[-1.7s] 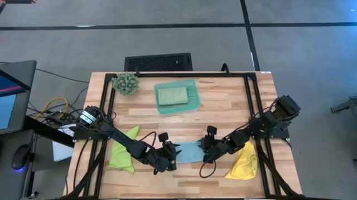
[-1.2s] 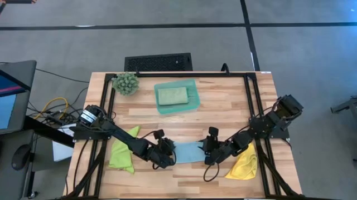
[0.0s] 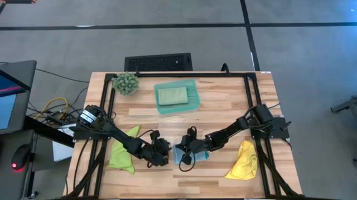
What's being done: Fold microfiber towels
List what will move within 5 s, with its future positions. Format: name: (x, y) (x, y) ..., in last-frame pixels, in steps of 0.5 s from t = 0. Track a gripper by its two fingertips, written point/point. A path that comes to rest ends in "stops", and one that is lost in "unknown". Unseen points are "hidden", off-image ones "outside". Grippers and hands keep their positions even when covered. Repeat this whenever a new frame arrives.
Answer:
light blue towel: (191, 153) (191, 153) (191, 153) (190, 153) (191, 153) (191, 152) (185, 132) (189, 83) (183, 100) (176, 101) (177, 99)
robot's left gripper: (170, 142)/(171, 146) (171, 140)/(172, 144) (172, 140)/(173, 144) (171, 150)/(171, 154) (174, 148)/(174, 152) (165, 143)/(166, 147) (151, 144)/(153, 148) (147, 138)/(149, 142) (147, 128)/(149, 132) (149, 128)/(151, 132) (151, 132)/(153, 136)
robot's right gripper: (176, 147)/(176, 146) (174, 150)/(175, 149) (174, 151)/(174, 151) (182, 167)/(181, 161) (178, 166)/(177, 158) (178, 162)/(178, 162) (171, 131)/(171, 130) (181, 76)/(181, 76) (164, 102)/(164, 101) (160, 104)/(160, 103) (168, 84)/(168, 84)

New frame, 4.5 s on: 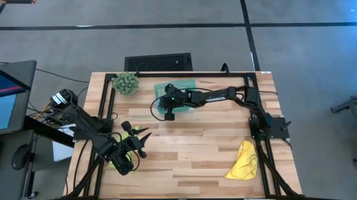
light blue towel: (176, 101) (177, 99) (175, 102) (173, 107) (173, 109) (172, 110) stops
teal plastic basket: (177, 97) (177, 97) (176, 99) (174, 101) (174, 103) stops
pale green folded towel: (172, 96) (172, 96) (171, 98) (170, 100) (169, 102) stops
robot's right gripper: (159, 105)/(159, 105) (169, 81)/(169, 81) (162, 106)/(162, 105) (158, 113)/(158, 113) (161, 118)/(160, 116) (161, 117)/(160, 111) (157, 105)/(157, 105) (158, 116)/(159, 116) (168, 108)/(169, 107) (172, 110)/(172, 109) (179, 127)/(179, 126)

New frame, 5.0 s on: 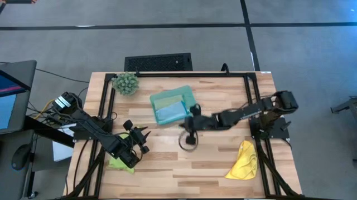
yellow towel: (244, 163) (244, 163) (244, 163) (244, 163) (243, 163) (227, 165) (210, 160) (198, 154) (198, 154) (196, 156) (194, 157)
robot's left gripper: (148, 127)/(150, 131) (156, 139)/(157, 143) (156, 135)/(158, 139) (156, 135)/(158, 139) (156, 135)/(158, 139) (156, 134)/(158, 138) (159, 136)/(160, 140) (164, 140)/(165, 145) (176, 153)/(176, 157) (177, 151)/(177, 156) (173, 153)/(173, 157)
robot's right gripper: (179, 127)/(179, 126) (179, 140)/(179, 139) (190, 140)/(190, 137) (223, 165)/(222, 160) (237, 178)/(235, 174) (218, 175)/(218, 174) (189, 154)/(189, 153) (187, 158)/(186, 151) (185, 153)/(185, 150) (187, 156)/(187, 154) (184, 162)/(184, 157)

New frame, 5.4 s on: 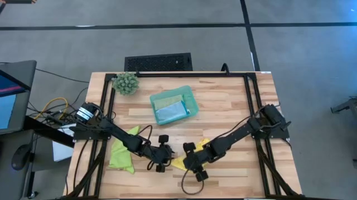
yellow towel: (194, 156) (194, 154) (192, 154) (191, 154) (182, 154) (173, 153) (179, 147) (189, 140) (183, 157) (180, 139) (176, 137)
robot's left gripper: (174, 153)/(174, 158) (176, 154)/(176, 158) (179, 156)/(178, 160) (179, 153)/(178, 161) (177, 147)/(177, 149) (180, 140)/(180, 140) (187, 130)/(187, 130) (181, 118)/(181, 118) (180, 132)/(180, 132) (164, 111)/(165, 112) (151, 106)/(155, 112)
robot's right gripper: (188, 171)/(185, 164) (184, 163)/(184, 163) (182, 163)/(181, 162) (177, 158)/(177, 158) (178, 159)/(178, 158) (199, 153)/(199, 148) (206, 155)/(206, 151) (203, 152)/(203, 147) (200, 169)/(199, 164) (194, 161)/(193, 156) (195, 158)/(194, 154)

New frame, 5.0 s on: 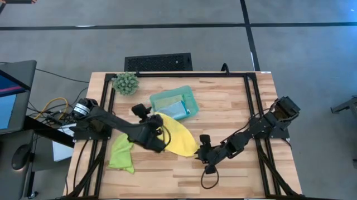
yellow towel: (176, 137) (174, 136) (171, 135) (170, 135) (171, 135) (173, 135) (174, 134) (176, 134) (176, 135) (184, 148) (191, 161)
robot's left gripper: (151, 106)/(155, 112) (146, 108)/(151, 113) (142, 108)/(150, 118) (160, 130)/(162, 141) (179, 146)/(177, 156) (194, 144)/(196, 153) (190, 136)/(193, 143) (189, 136)/(191, 143) (183, 133)/(184, 137) (185, 149)/(185, 149) (182, 159)/(182, 159)
robot's right gripper: (195, 158)/(194, 154) (192, 159)/(191, 155) (189, 153)/(188, 147) (188, 154)/(187, 151) (191, 150)/(191, 149) (192, 149)/(192, 148) (194, 148)/(195, 148) (201, 144)/(201, 143) (202, 144)/(202, 144) (209, 151)/(209, 151) (213, 160)/(213, 159)

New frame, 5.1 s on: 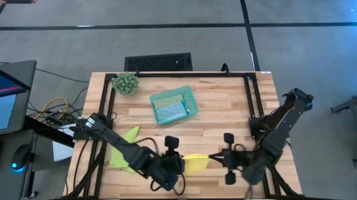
yellow towel: (193, 163) (192, 152) (191, 142) stops
robot's left gripper: (182, 157)/(182, 157) (178, 135)/(177, 143) (172, 129)/(174, 138) (178, 137)/(182, 145) (184, 134)/(187, 138) (181, 135)/(187, 141) (183, 134)/(187, 137) (185, 131)/(185, 131) (180, 133)/(180, 133) (177, 137)/(177, 137) (177, 137)/(177, 137)
robot's right gripper: (210, 158)/(210, 157) (200, 140)/(200, 140) (201, 124)/(202, 122) (206, 126)/(207, 123) (204, 140)/(205, 137) (202, 141)/(204, 138) (202, 142)/(203, 139) (203, 142)/(204, 139) (211, 140)/(212, 137) (218, 133)/(222, 128) (213, 131)/(215, 127)

